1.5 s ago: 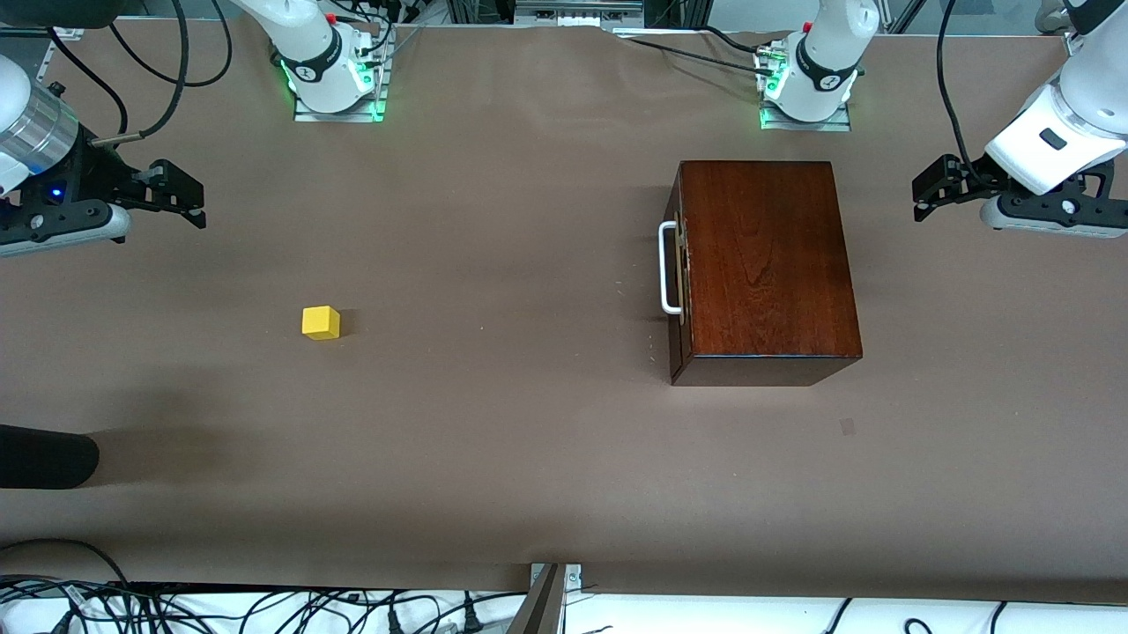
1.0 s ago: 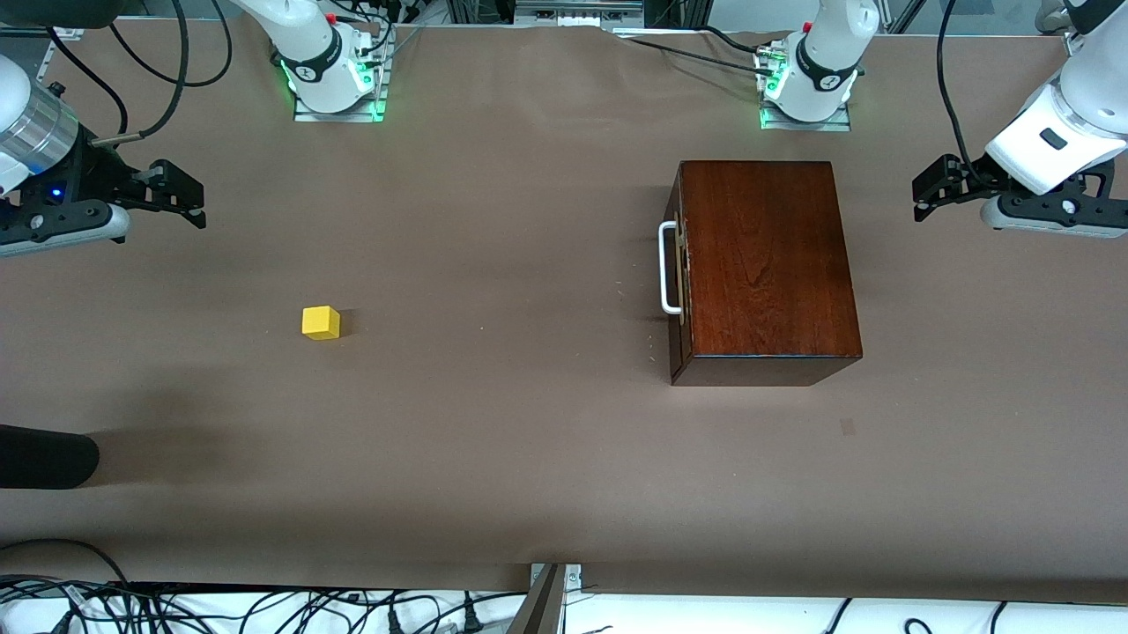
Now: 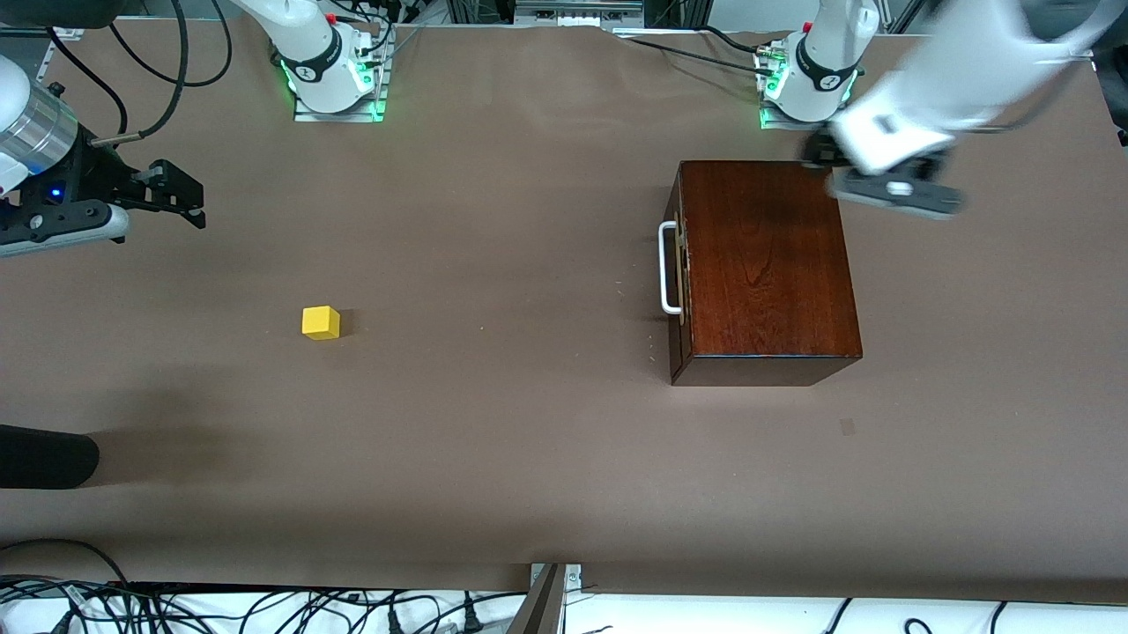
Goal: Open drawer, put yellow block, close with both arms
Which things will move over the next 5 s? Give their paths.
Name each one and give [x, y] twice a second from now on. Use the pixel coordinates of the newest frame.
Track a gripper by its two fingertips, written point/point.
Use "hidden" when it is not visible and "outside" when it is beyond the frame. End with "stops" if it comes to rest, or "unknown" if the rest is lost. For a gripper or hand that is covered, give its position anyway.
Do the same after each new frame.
wooden drawer with white handle: [747, 268] [747, 268] [747, 268] [747, 268] [747, 268] [747, 268] [731, 268] [712, 268] [701, 268] stops
robot's left gripper: [820, 172]/[886, 186] [682, 204]/[743, 212] [635, 239]/[690, 244] [622, 262]/[672, 266] [621, 267]/[670, 268] [621, 265]/[668, 265] [606, 269]/[653, 267] [581, 268]/[628, 266] [569, 266]/[616, 264] [564, 259]/[612, 258] [570, 237]/[620, 235]
robot's right gripper: [125, 236]/[200, 223] [125, 236]/[199, 223] [125, 236]/[199, 223] [122, 238]/[196, 225] [121, 239]/[195, 226] [121, 239]/[196, 226] [120, 239]/[195, 226] [129, 240]/[203, 227] [153, 240]/[222, 226] [187, 259]/[251, 247] [223, 292]/[280, 282]

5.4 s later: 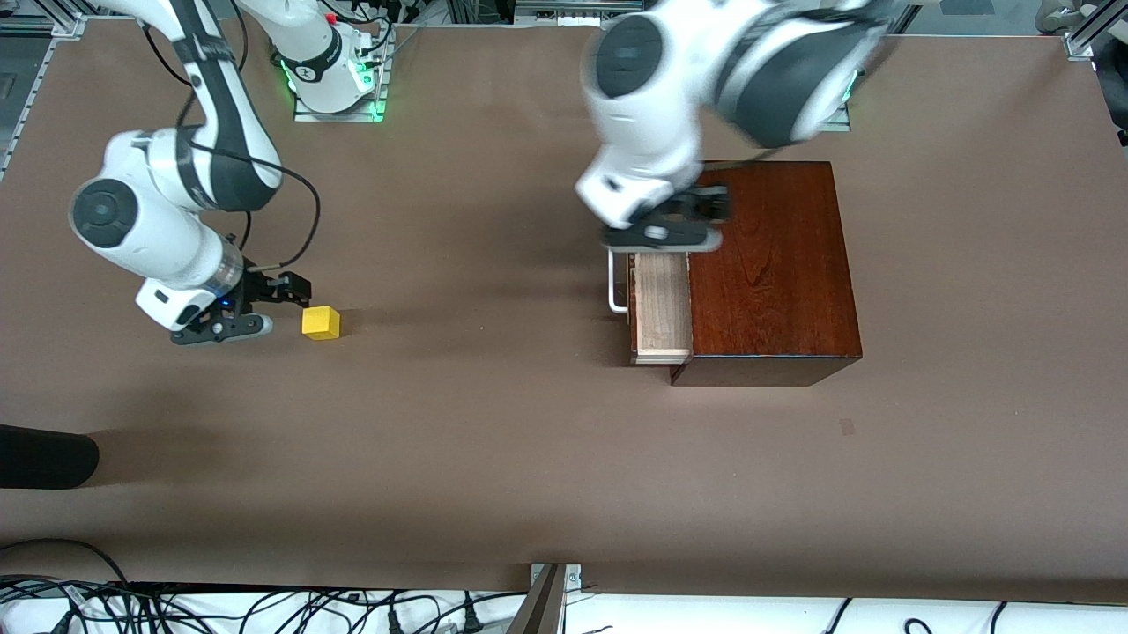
yellow block: [321, 322] [321, 322] [321, 322] [318, 326] [327, 335] [405, 298] [507, 252] [601, 208] [642, 197] [656, 213] [664, 226]
robot's left gripper: [645, 226]/[707, 225] [791, 233]/[863, 231] [923, 233]/[997, 237] [934, 210]/[1008, 215] stops
robot's right gripper: [251, 311]/[303, 303] [276, 328]/[324, 322] [289, 328]/[334, 323] [303, 327]/[330, 324] [304, 342]/[333, 336] [350, 307]/[382, 291] [492, 266]/[515, 240] [599, 218]/[612, 191] [641, 212]/[649, 186] [654, 233]/[660, 208] [664, 241]/[668, 216]

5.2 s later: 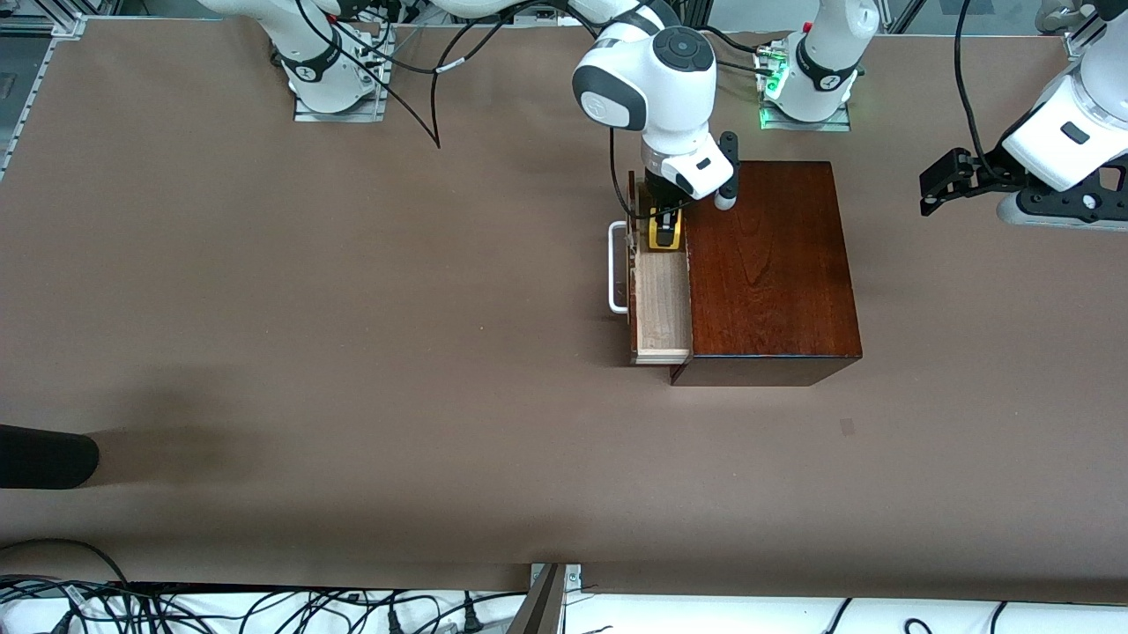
robot's left gripper: [925, 208]/[999, 213] [925, 208]/[999, 213] [925, 208]/[999, 213] [925, 207]/[999, 213] [921, 207]/[995, 213] [909, 199]/[983, 206] [759, 176]/[822, 204] [622, 191]/[663, 236] [546, 231]/[561, 277] [577, 243]/[580, 289] [621, 235]/[625, 282]
robot's right gripper: [664, 244]/[666, 219] [662, 247]/[661, 223] [653, 253]/[651, 228] [652, 258]/[650, 222] [664, 255]/[664, 211] [585, 301]/[606, 249] [407, 358]/[459, 303] [250, 314]/[316, 274] [165, 255]/[236, 235] [125, 252]/[197, 236] [124, 249]/[196, 233]

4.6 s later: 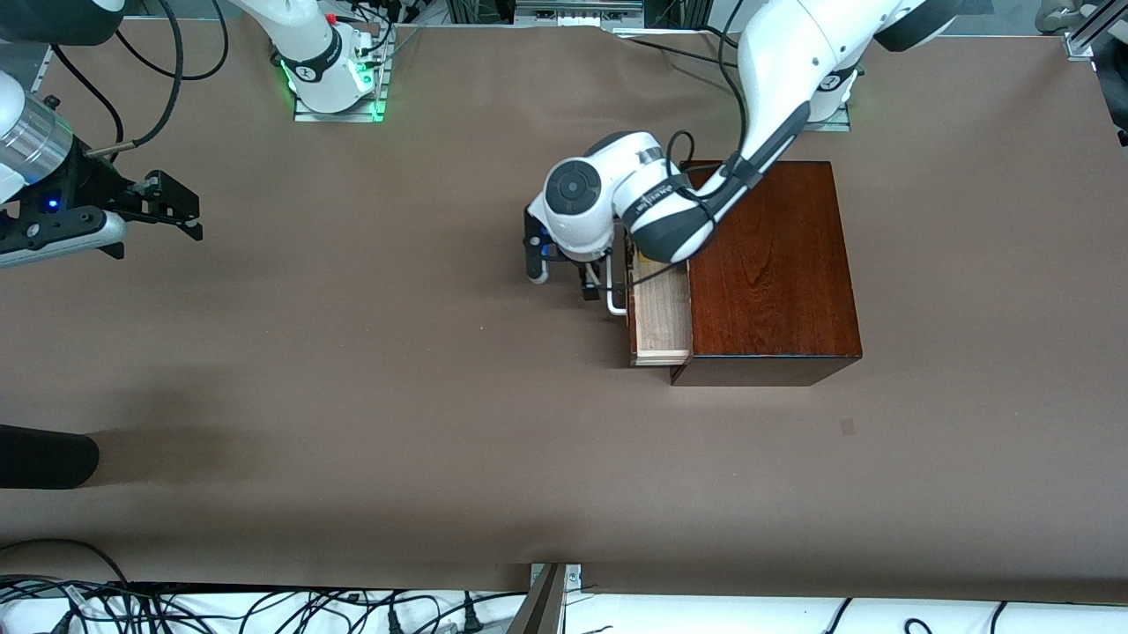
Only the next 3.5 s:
wooden drawer with white handle: [696, 268] [725, 268] [741, 268] stops
robot's left gripper: [589, 243]/[592, 288] [627, 232]/[631, 280] [647, 225]/[653, 273] [649, 223]/[657, 271] [667, 175]/[711, 212] [803, 220]/[874, 238] [914, 220]/[987, 223] [919, 213]/[992, 217]
robot's right gripper: [124, 252]/[197, 236] [124, 247]/[197, 232] [112, 242]/[184, 230] [110, 241]/[182, 228] [118, 227]/[189, 216] [110, 226]/[183, 216] [112, 226]/[185, 216] [119, 226]/[192, 215]

